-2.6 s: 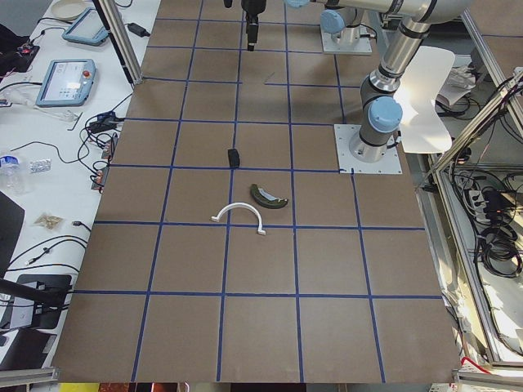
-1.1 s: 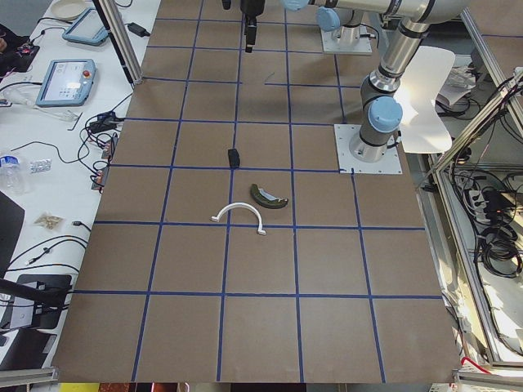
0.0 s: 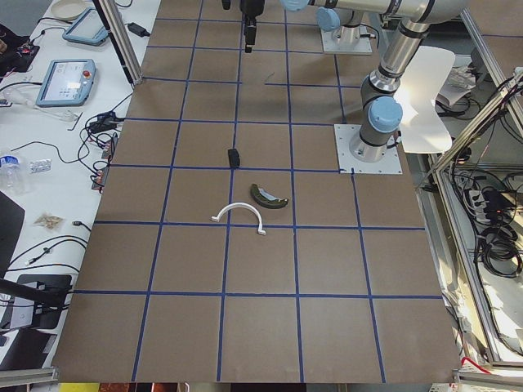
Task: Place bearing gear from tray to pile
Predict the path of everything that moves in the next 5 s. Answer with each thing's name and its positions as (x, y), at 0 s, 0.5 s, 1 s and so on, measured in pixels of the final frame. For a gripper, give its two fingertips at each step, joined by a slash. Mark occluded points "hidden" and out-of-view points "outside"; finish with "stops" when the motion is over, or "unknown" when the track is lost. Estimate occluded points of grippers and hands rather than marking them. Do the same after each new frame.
small black bearing gear: hidden hidden hidden hidden hidden hidden hidden (236, 46) (245, 67) (254, 87) (255, 88)
robot's left gripper: (248, 53)/(247, 37) (248, 52)/(247, 36) (248, 52)/(247, 37) (248, 52)/(247, 36) (248, 52)/(247, 36) (248, 52)/(247, 37) (247, 53)/(246, 37) (246, 53)/(245, 37) (247, 53)/(246, 38) (247, 56)/(246, 40) (246, 73)/(245, 58)
robot's right gripper: outside outside outside outside outside outside (233, 20)/(234, 18) (238, 56)/(239, 54) (253, 82)/(253, 80) (256, 88)/(257, 83) (239, 66)/(242, 58)

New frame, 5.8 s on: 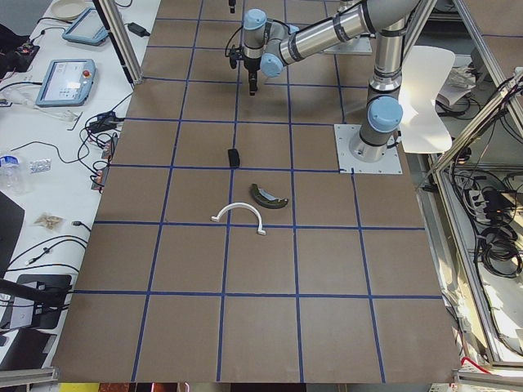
small black bearing gear: (255, 88) (255, 88) (255, 88) (251, 90) (243, 94) (241, 107) (252, 140) (259, 161) (260, 164) stops
robot's left gripper: (253, 96)/(252, 82) (256, 94)/(256, 80) (256, 94)/(256, 82) (255, 93)/(256, 88) (245, 90)/(245, 87) (237, 109)/(237, 105) (251, 145)/(251, 141) (260, 166)/(260, 161) (253, 155)/(252, 139) (243, 103)/(241, 88) (242, 59)/(241, 44)
robot's right gripper: (235, 14)/(236, 6) outside outside outside outside outside outside outside outside outside outside

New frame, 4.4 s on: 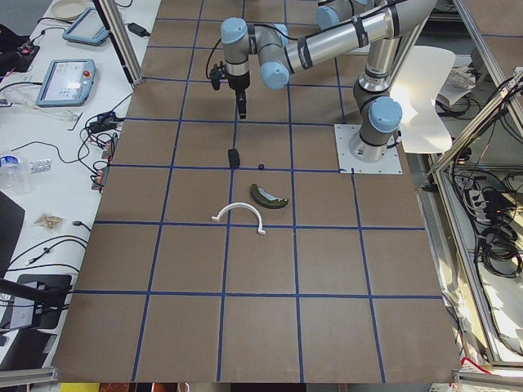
small black bearing gear: hidden hidden hidden hidden (247, 51) (251, 63) (258, 85) (259, 92) stops
robot's left gripper: (243, 115)/(242, 100) (242, 63)/(242, 47) (239, 55)/(240, 39) (240, 53)/(240, 37) (240, 52)/(240, 37) (240, 52)/(240, 37) (240, 52)/(240, 37) (240, 56)/(240, 40) (242, 76)/(242, 60) (249, 94)/(248, 80) (259, 96)/(258, 83)
robot's right gripper: outside outside outside (250, 12)/(250, 11) (249, 41)/(249, 39) (253, 69)/(254, 67) (260, 89)/(261, 86) (259, 92)/(261, 85) (248, 77)/(251, 68) (245, 42)/(248, 34) (258, 11)/(262, 1)

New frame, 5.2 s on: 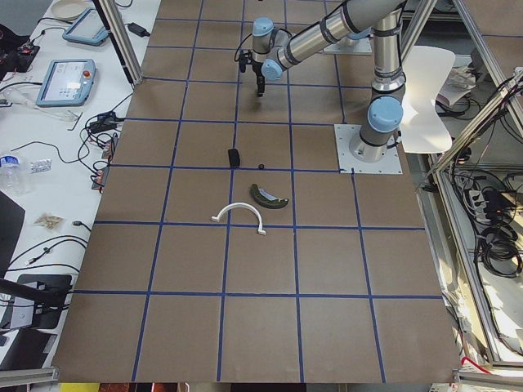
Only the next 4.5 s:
small black bearing gear: (259, 93) (259, 93) (254, 94) (253, 110) (257, 140) (262, 168) (263, 171) stops
robot's left gripper: (261, 97)/(259, 85) (260, 99)/(259, 88) (257, 96)/(256, 92) (248, 108)/(248, 104) (256, 143)/(257, 139) (262, 171)/(263, 166) (259, 171)/(260, 157) (250, 137)/(250, 120) (251, 78)/(250, 61) (258, 56)/(258, 40)

